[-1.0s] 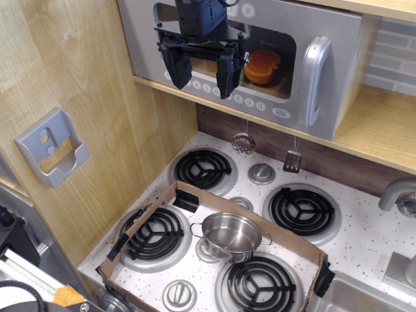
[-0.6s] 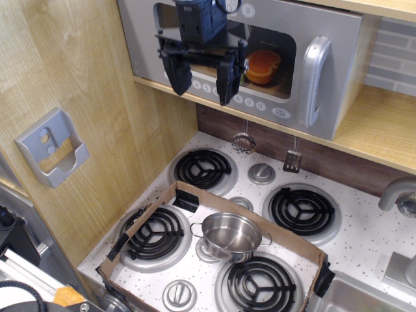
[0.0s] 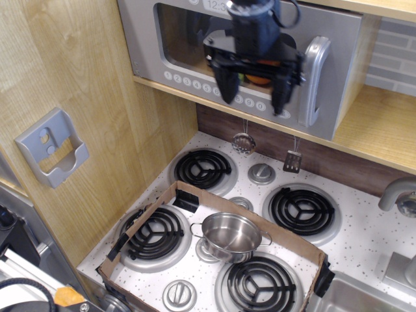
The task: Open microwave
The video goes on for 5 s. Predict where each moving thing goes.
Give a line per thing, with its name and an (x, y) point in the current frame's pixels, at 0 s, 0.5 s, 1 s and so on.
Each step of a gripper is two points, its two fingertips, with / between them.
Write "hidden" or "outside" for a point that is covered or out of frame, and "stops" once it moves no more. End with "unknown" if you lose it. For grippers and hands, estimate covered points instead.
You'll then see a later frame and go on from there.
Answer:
grey microwave door: (235, 57) (235, 57) (235, 57) (233, 60) (231, 62) (229, 64) (228, 66) (228, 66) (228, 66) (227, 66) (216, 74)
black robot gripper: (229, 103)/(278, 114) (266, 100)/(318, 112) (283, 90)/(334, 101) (281, 97)/(321, 106) (279, 104)/(308, 111) (272, 114)/(314, 120) (300, 140)/(364, 146) (359, 153)/(408, 160) (400, 144)/(415, 155) (357, 130)/(396, 148) (307, 131)/(354, 149)

